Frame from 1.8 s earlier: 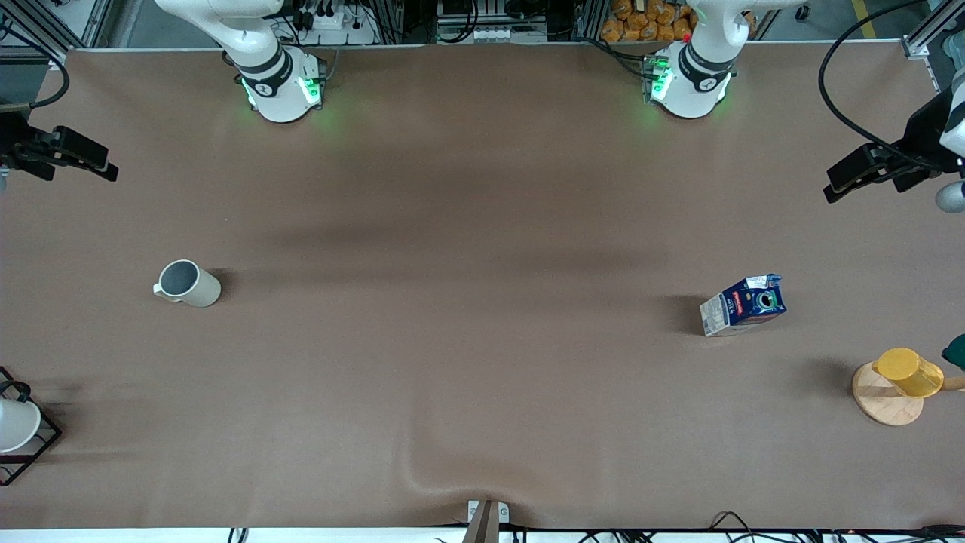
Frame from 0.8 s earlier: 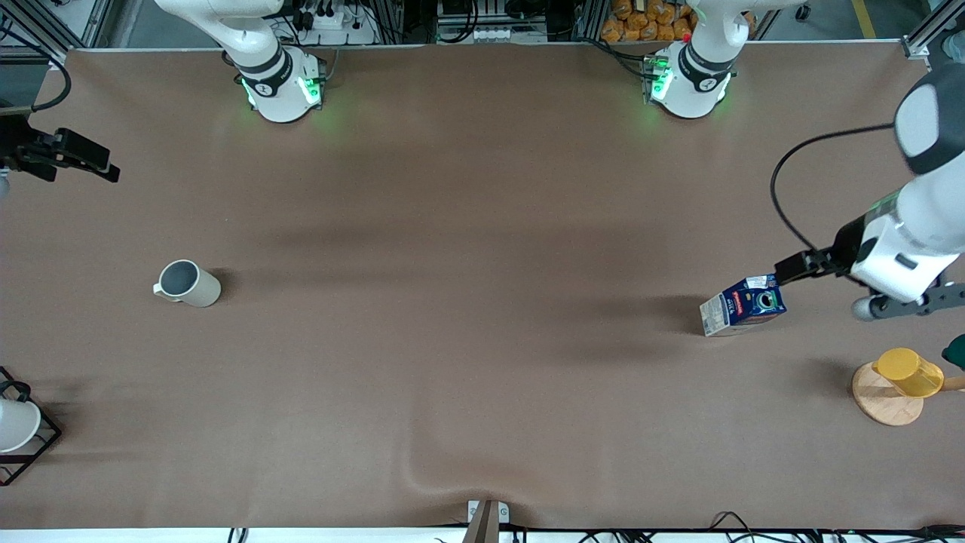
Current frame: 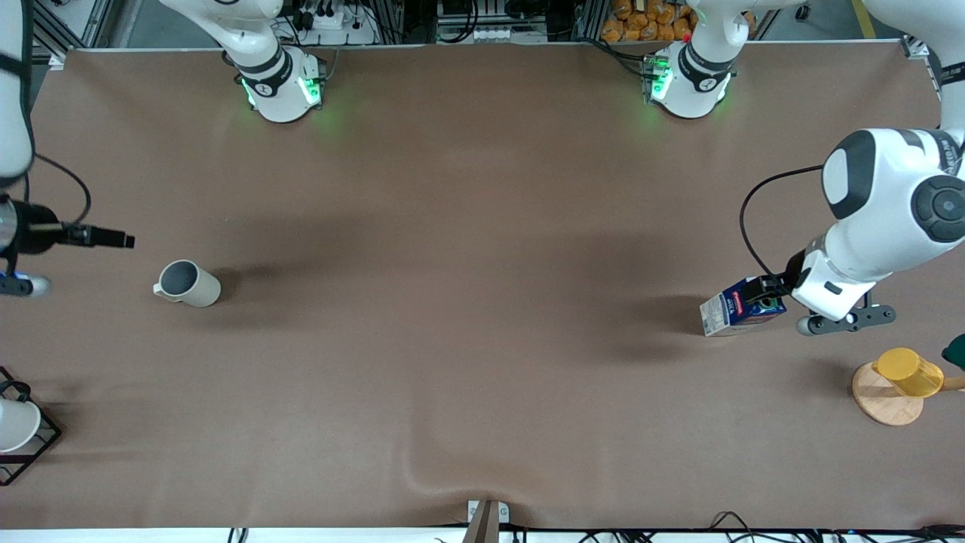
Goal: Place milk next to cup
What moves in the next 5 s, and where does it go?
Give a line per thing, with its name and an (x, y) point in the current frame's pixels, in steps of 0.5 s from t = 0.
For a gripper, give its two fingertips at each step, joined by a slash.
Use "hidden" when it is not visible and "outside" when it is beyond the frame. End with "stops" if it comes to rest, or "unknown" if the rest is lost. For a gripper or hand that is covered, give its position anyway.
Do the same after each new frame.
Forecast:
grey mug: (188, 284) (188, 284) (188, 284) (188, 284) (208, 285) (247, 288) (286, 291) (367, 283) (455, 258) (486, 246) (484, 252)
blue and white milk carton: (743, 305) (743, 305) (743, 305) (743, 305) (743, 305) (743, 305) (743, 305) (745, 305) (749, 301) (735, 296) (707, 290)
robot's left gripper: (747, 300)/(794, 292) (745, 300)/(791, 292) (743, 299)/(788, 290) (740, 299)/(784, 290) (739, 299)/(783, 291) (741, 300)/(780, 292) (746, 301)/(775, 295) (749, 301)/(773, 297) (757, 297)/(782, 292) (737, 291)/(764, 287) (712, 286)/(739, 282)
robot's right gripper: (83, 235)/(130, 239) (114, 277)/(155, 281) (166, 287)/(206, 287) (182, 280)/(219, 279) (202, 280)/(210, 280) (200, 287)/(202, 287) (270, 296)/(273, 296) (384, 280)/(386, 281) (473, 264)/(475, 265) (499, 250)/(501, 252) (494, 255)/(504, 261)

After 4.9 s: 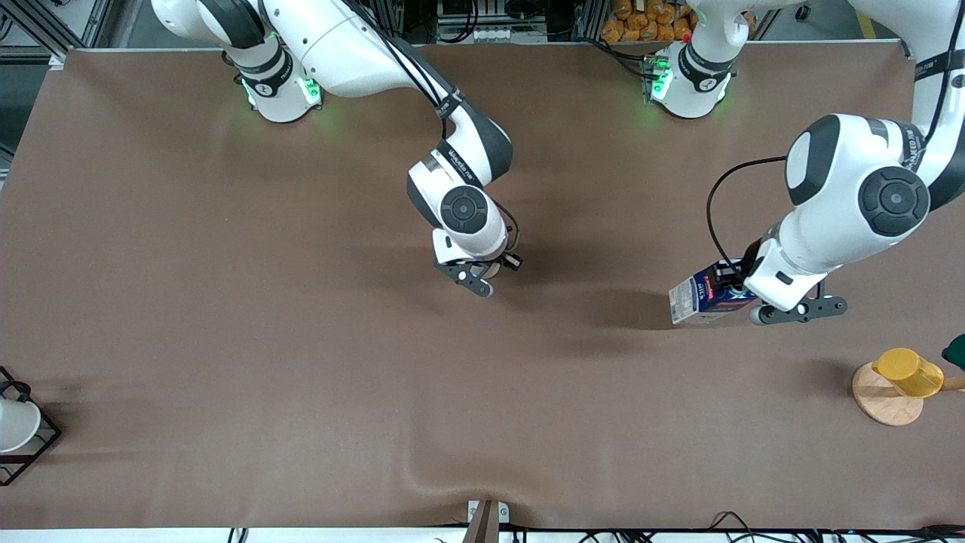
blue and white milk carton: (712, 291) (674, 285) (636, 279) (607, 267) (578, 254) (550, 240) (514, 212) (486, 200) (483, 205) (487, 209) (488, 211)
robot's left gripper: (715, 286)/(741, 282) (668, 277)/(695, 274) (634, 265)/(661, 265) (627, 263)/(655, 262) (606, 256)/(634, 255) (537, 221)/(563, 217) (491, 182)/(515, 177) (469, 175)/(493, 172) (468, 185)/(492, 182) (471, 189)/(494, 186) (471, 193)/(495, 190)
robot's right gripper: (495, 255)/(502, 259) (483, 249)/(515, 266) (436, 248)/(477, 265) (315, 286)/(360, 290) (210, 274)/(259, 271) (162, 249)/(213, 244) (133, 207)/(189, 200) (72, 171)/(134, 168) (66, 170)/(127, 167) (46, 170)/(107, 168) (47, 173)/(107, 172)

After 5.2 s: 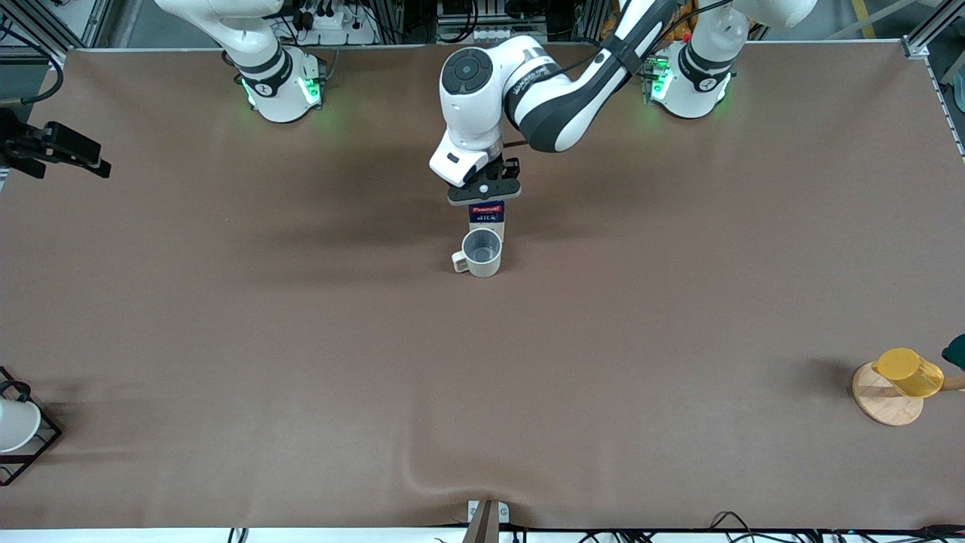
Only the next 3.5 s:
robot's left gripper: (471, 193)/(495, 190) (468, 196)/(492, 193) (456, 197)/(498, 192) (467, 206)/(514, 197) (563, 212)/(615, 195) (626, 221)/(681, 205) (733, 228)/(792, 212) (812, 223)/(876, 212)
robot's right gripper: (46, 172)/(106, 172) (53, 173)/(113, 172) (59, 174)/(119, 172) (56, 179)/(117, 177) (61, 185)/(121, 183) (64, 185)/(124, 183) (59, 170)/(119, 167) (53, 167)/(114, 165)

